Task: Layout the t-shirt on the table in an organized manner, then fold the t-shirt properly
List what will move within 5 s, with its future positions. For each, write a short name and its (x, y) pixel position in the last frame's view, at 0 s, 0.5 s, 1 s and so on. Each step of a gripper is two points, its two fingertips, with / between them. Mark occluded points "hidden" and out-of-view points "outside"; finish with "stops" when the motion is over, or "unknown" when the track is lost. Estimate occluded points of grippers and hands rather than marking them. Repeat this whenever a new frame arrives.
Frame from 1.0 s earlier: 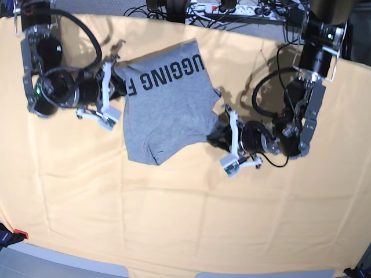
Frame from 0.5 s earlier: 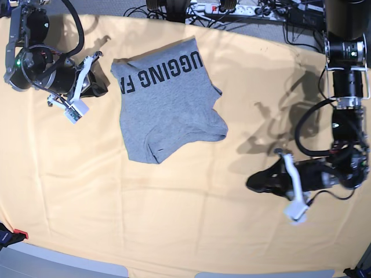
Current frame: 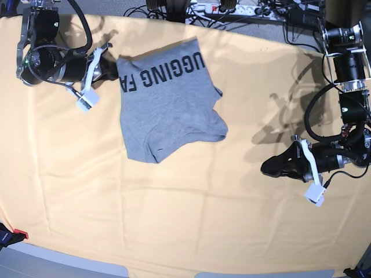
grey printed t-shirt: (168, 101) (170, 96) (170, 96) (171, 96) (172, 92) (173, 90) (173, 90) (172, 89) (171, 87) stops
robot's left gripper: (265, 170)/(265, 169) (265, 168)/(265, 168) (263, 170)/(263, 170) (260, 158)/(260, 158) (260, 155)/(260, 155) (261, 150)/(261, 150) (254, 87)/(253, 87) (219, 64)/(219, 64) (205, 44)/(205, 44) (230, 61)/(230, 61) (258, 66)/(257, 66)
robot's right gripper: (125, 74)/(124, 75) (135, 47)/(135, 47) (121, 62)/(120, 63) (118, 74)/(117, 75) (157, 45)/(157, 45) (110, 73)/(110, 74) (95, 84)/(94, 84) (95, 84)/(94, 84) (95, 84)/(94, 84) (102, 84)/(101, 84) (95, 61)/(94, 61)

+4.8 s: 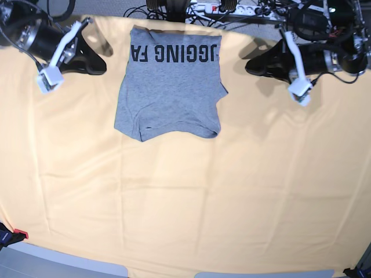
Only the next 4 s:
robot's left gripper: (249, 68)/(249, 68) (262, 41)/(262, 41) outside outside outside outside (232, 12)/(232, 12) (222, 15)/(222, 15) (218, 23)/(218, 23)
robot's right gripper: (106, 72)/(105, 73) (75, 37)/(74, 37) outside outside outside outside outside (142, 10)/(141, 10) (141, 15)/(141, 15)

